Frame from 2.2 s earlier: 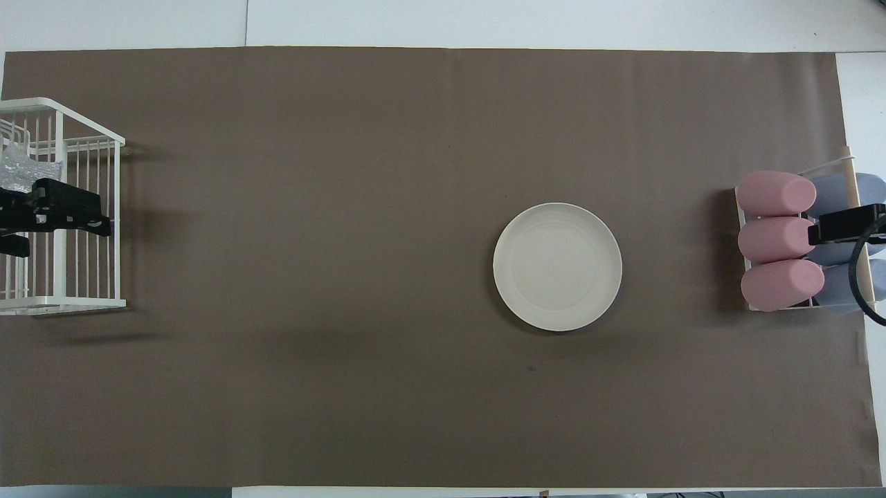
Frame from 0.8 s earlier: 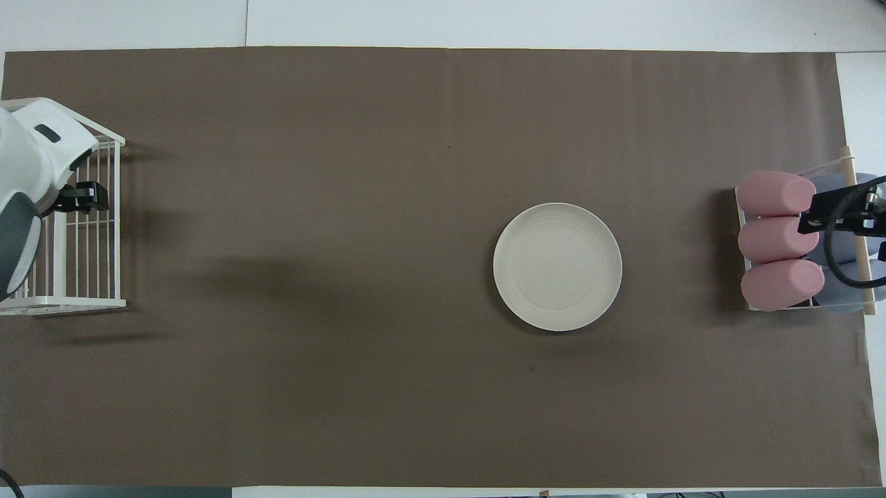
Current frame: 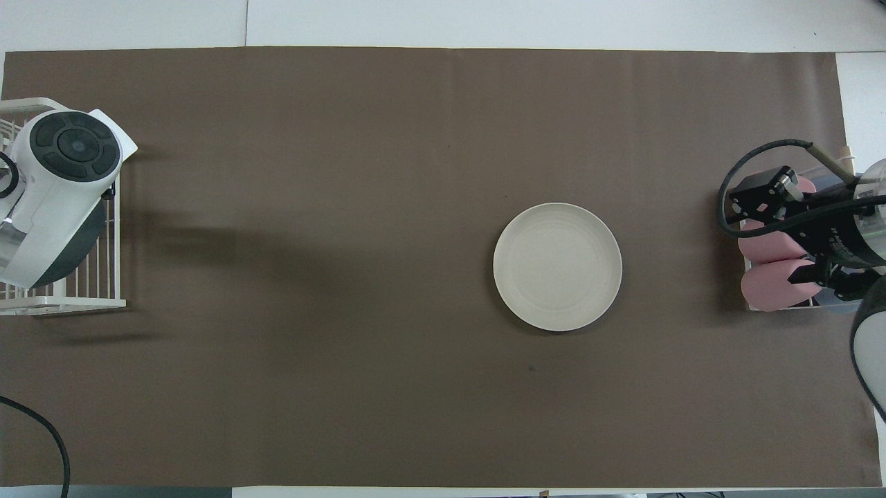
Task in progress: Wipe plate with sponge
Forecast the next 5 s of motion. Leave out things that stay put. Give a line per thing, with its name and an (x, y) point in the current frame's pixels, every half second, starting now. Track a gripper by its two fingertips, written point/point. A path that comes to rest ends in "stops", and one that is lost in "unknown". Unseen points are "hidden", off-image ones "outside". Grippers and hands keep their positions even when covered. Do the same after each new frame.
silver mesh sponge: hidden hidden hidden (39, 187) (111, 189) (214, 214) (296, 255) (344, 286) (366, 297) stops
robot's left gripper: (76, 193)/outside (52, 190)/(16, 187) (35, 186)/(31, 185) (26, 171)/(22, 171) (121, 191)/(118, 192) (197, 199)/(196, 200) (277, 258)/(277, 259) (332, 294)/(332, 294) (347, 297)/(347, 297) stops
robot's right gripper: (792, 271)/(732, 217) (727, 288)/(684, 220) (693, 290)/(666, 215) (669, 285)/(653, 207) (616, 285)/(607, 206) (595, 298)/(587, 220) (523, 283)/(508, 208) (425, 306)/(404, 240) (409, 310)/(386, 243) (400, 316)/(377, 250) (403, 330)/(381, 263)

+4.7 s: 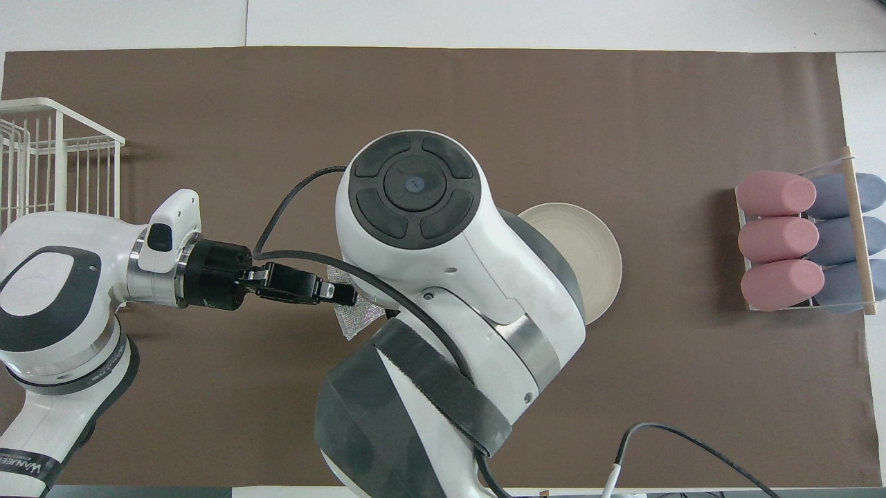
silver mesh sponge: (371, 297) (371, 297) (371, 297) (374, 302) (379, 302) (395, 295) (462, 275) (522, 283) (530, 299) (559, 287) (577, 280)
robot's left gripper: (351, 294)/(351, 295) (351, 294)/(351, 295) (351, 295)/(351, 295) (353, 299)/(353, 299) (355, 300)/(355, 301) (343, 297)/(344, 304) (286, 289)/(276, 299) (216, 280)/(180, 287) (123, 267)/(57, 268) (93, 237)/(14, 234) (112, 228)/(32, 224)
robot's right gripper: (402, 323)/(380, 256) (399, 326)/(377, 260) (400, 327)/(380, 266) (394, 307)/(387, 285) (393, 298)/(390, 289) (399, 298)/(397, 291) (475, 258)/(473, 252) (533, 275)/(531, 270) (540, 292)/(538, 287) (569, 279)/(567, 275) (590, 272)/(587, 268)

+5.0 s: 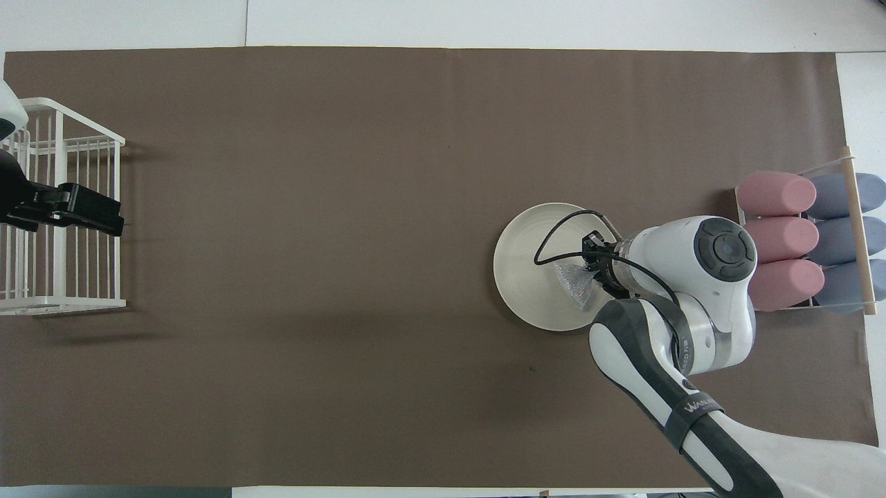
silver mesh sponge: (579, 279) (551, 280) (547, 279) (563, 273) (577, 268) (551, 275) (520, 284) (504, 289) (491, 286) (470, 276) (415, 286)
robot's left gripper: (113, 227)/(33, 224) (120, 218)/(42, 218) (127, 229)/(51, 230) (124, 238)/(47, 239) (124, 239)/(48, 240) (125, 242)/(50, 244) (126, 245)/(50, 246) (130, 248)/(56, 249) (166, 243)/(106, 252) (240, 244)/(202, 263) (352, 260)/(324, 278)
robot's right gripper: (589, 272)/(586, 268) (547, 277)/(544, 272) (535, 281)/(533, 276) (576, 262)/(573, 258) (585, 259)/(582, 254) (560, 265)/(558, 260) (530, 278)/(528, 273) (518, 281)/(517, 276) (501, 283)/(499, 278) (480, 269)/(478, 262) (425, 287)/(424, 280)

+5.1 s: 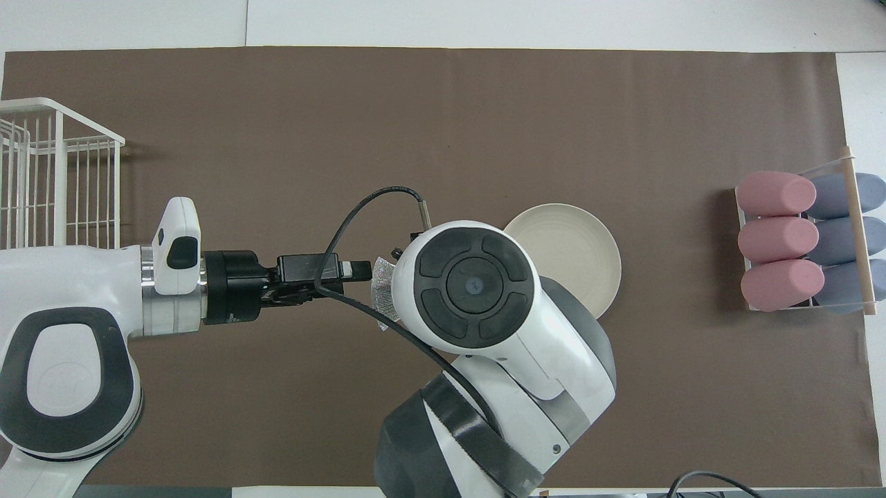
silver mesh sponge: (404, 288) (412, 285) (411, 283) (412, 281) (413, 281) (408, 280) (380, 273) (294, 253) (198, 243) (68, 238) hidden
robot's left gripper: (366, 269)/(340, 285) (375, 287)/(359, 291) (393, 297)/(381, 298) (399, 295)/(396, 295) (398, 294)/(397, 294) (396, 292)/(395, 292) (364, 288)/(363, 288) (283, 262)/(281, 263) (195, 258)/(192, 258) (68, 240)/(63, 240) outside
robot's right gripper: (424, 292)/(423, 285) (429, 289)/(428, 282) (427, 285)/(426, 278) (428, 284)/(427, 276) (428, 283)/(427, 275) (439, 288)/(436, 235) (535, 258)/(504, 196) (696, 238)/(625, 210) (808, 237)/(732, 232) (823, 234)/(748, 233) (828, 224)/(755, 228)

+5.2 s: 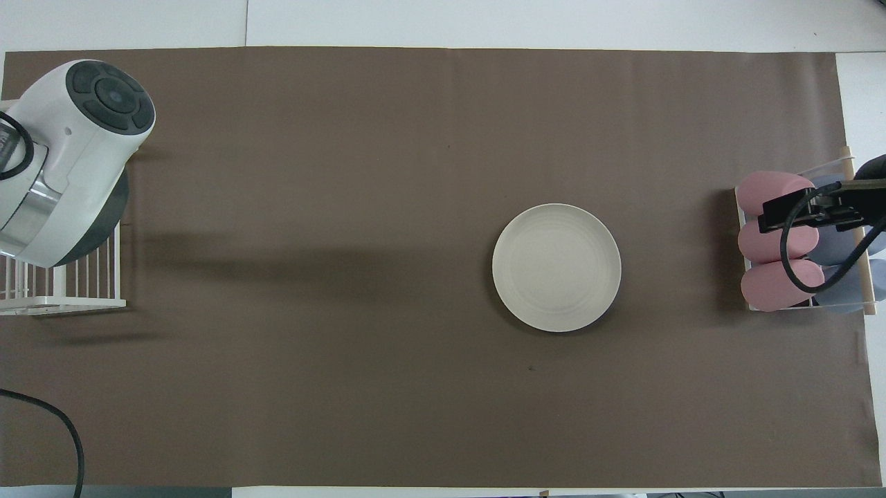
robot's left gripper: outside (28, 204)/(23, 203) (38, 205)/(34, 204) (65, 202)/(15, 197) (85, 196)/(9, 192) (105, 180)/(23, 193) (74, 190)/outside (86, 246)/(3, 259) (103, 223)/(25, 236) stops
robot's right gripper: (836, 221)/(763, 223) (838, 220)/(766, 222) (877, 217)/(802, 218) (877, 209)/(802, 210) (883, 195)/(807, 196) stops

